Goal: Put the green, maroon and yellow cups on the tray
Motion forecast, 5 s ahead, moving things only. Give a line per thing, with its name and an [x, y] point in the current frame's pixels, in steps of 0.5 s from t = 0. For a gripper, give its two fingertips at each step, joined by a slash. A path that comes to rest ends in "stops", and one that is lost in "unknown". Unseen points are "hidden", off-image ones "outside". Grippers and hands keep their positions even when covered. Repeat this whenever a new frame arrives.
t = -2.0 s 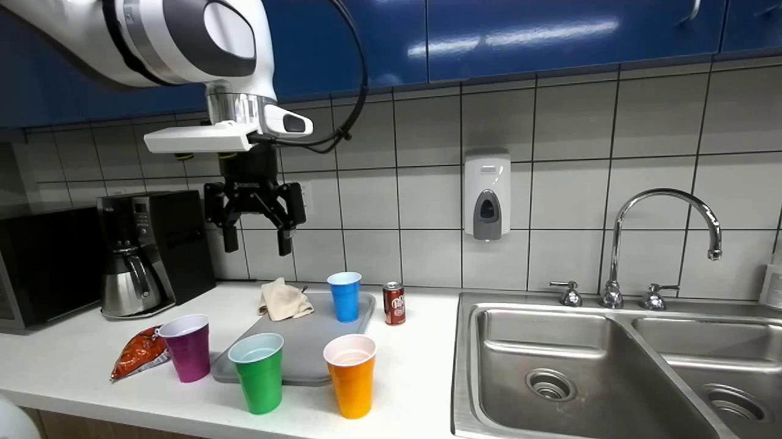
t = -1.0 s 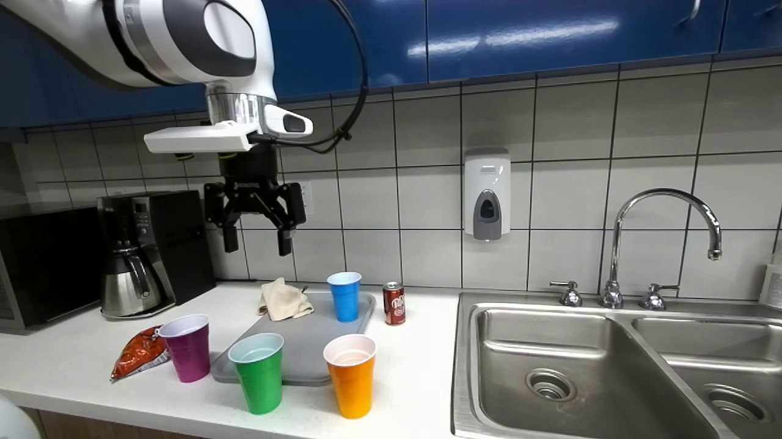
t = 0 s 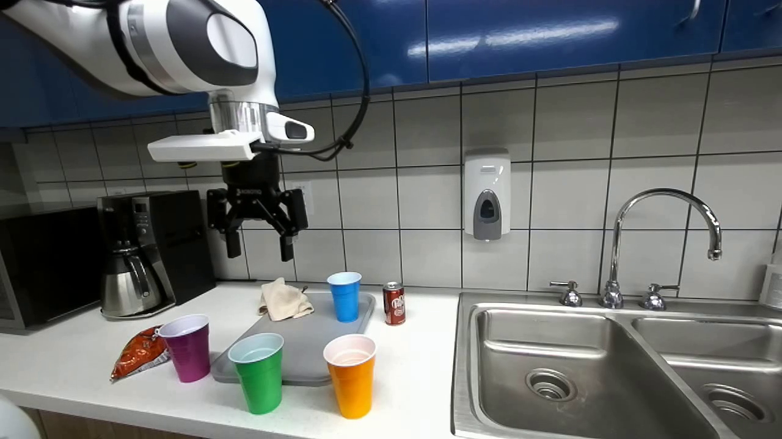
gripper: [289, 259]/[238, 257] [299, 273]/[249, 273] [313, 289]/[266, 288] [331, 307]/[287, 305] [343, 322]/[301, 319] [349, 337]/[309, 334] [355, 350]/[316, 346] [357, 355]/[319, 351] [360, 363]/[322, 358] [359, 358]/[321, 354] [349, 362]/[330, 360]

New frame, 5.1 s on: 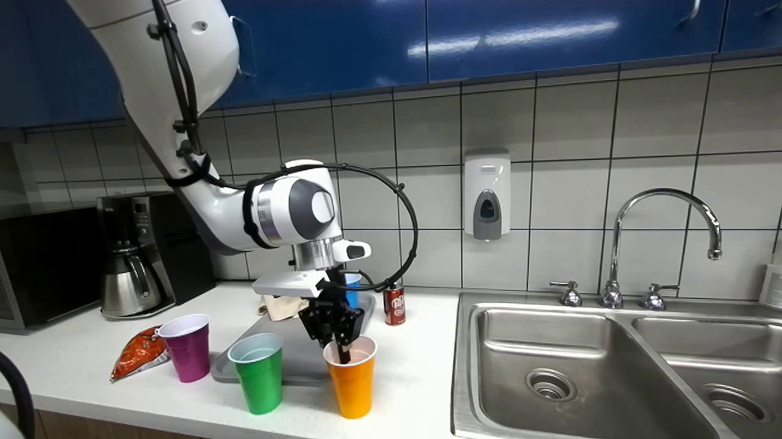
yellow plastic cup: [351, 374] [349, 361] [346, 346] [339, 332] [336, 325] [335, 324] [332, 326] stops
gripper: [347, 363]/[331, 361] [338, 357]/[337, 357] [332, 334]/[330, 334] [325, 322]/[324, 322] [324, 315]/[323, 315] [320, 316]/[319, 316] [318, 316]/[317, 316] [321, 320]/[315, 320] [327, 309]/[302, 309] [324, 299]/[290, 300] [311, 298]/[275, 299]

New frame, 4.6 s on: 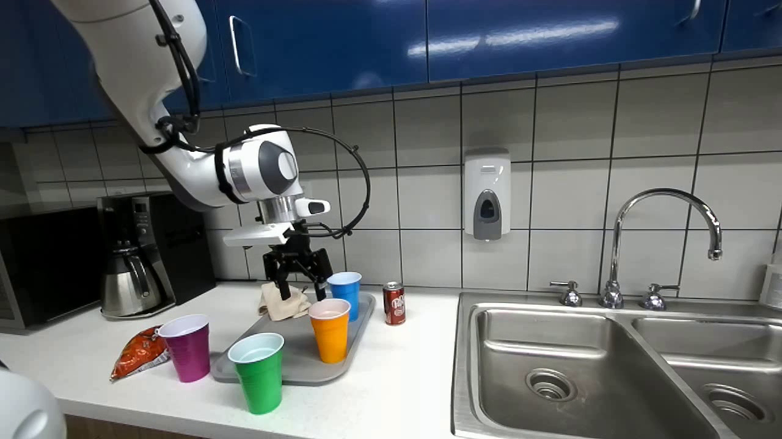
gripper: [322, 299]/[288, 299] [308, 300]/[272, 300] [286, 312]/[249, 312] [268, 320]/[230, 321] [266, 322]/[228, 323] [264, 331]/[226, 331] [264, 343]/[225, 343] [263, 352]/[223, 352] [257, 360]/[232, 360] [246, 363]/[244, 363] [246, 362]/[245, 362]

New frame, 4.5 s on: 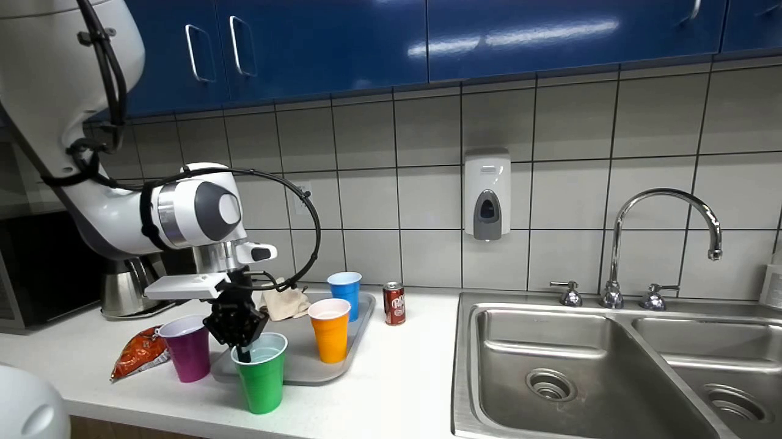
green plastic cup: [262, 372] [263, 358] [266, 345] [269, 331] [273, 325] [279, 325] [281, 330] [281, 334] [281, 337] stops
gripper: [246, 363]/[244, 363] [246, 361]/[246, 361] [250, 335]/[250, 335] [255, 315]/[254, 315] [258, 318]/[257, 318] [266, 318]/[265, 318] [267, 323]/[266, 324] [268, 329]/[268, 329] [269, 333]/[268, 333] [267, 333]/[266, 333] [274, 335]/[263, 337]

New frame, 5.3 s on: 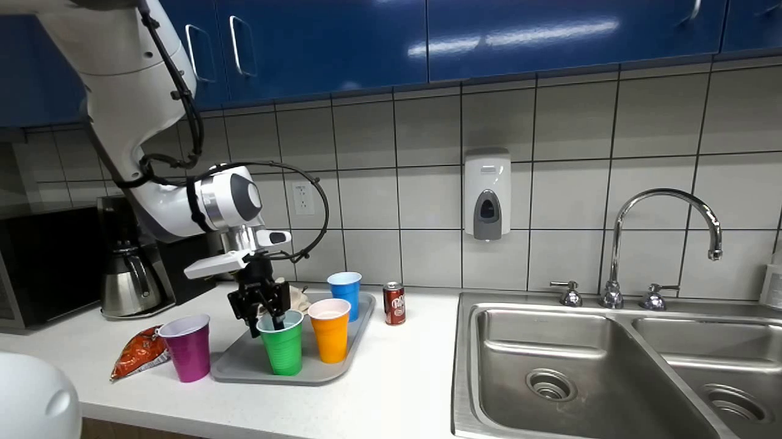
gripper: [281, 333]/[259, 336] [286, 319]/[253, 325] [284, 297]/[250, 303] [282, 296]/[248, 302] [282, 296]/[248, 302] [282, 296]/[248, 302] [281, 296]/[247, 302] [270, 295]/[235, 301] [252, 299]/[216, 305] [236, 308]/[198, 312] [230, 319]/[190, 322]

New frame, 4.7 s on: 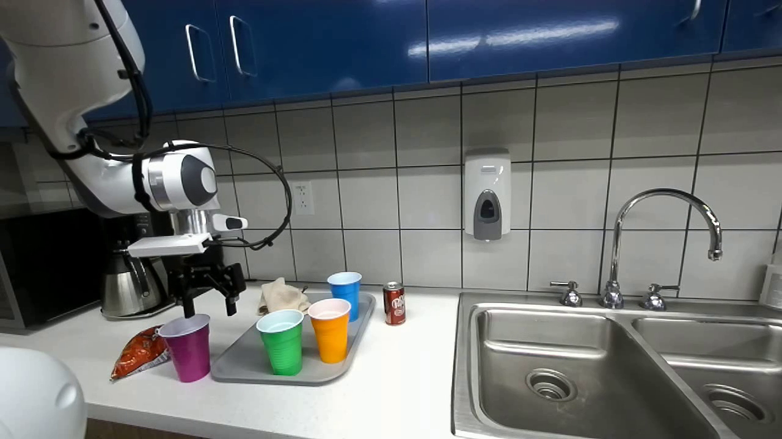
maroon plastic cup: [187, 346] [187, 346] [187, 346] [184, 347] [182, 347] [179, 343] [186, 330] [206, 316] [227, 309] [240, 310] [252, 313]
gripper: [233, 313]/[193, 316] [226, 323]/[185, 326] [217, 330]/[175, 333] [214, 335]/[180, 337] [203, 340]/[193, 340] [199, 339]/[198, 339] [199, 324]/[198, 324] [226, 310]/[225, 310] [242, 305]/[241, 305] [255, 306]/[254, 306] [268, 308]/[267, 308]

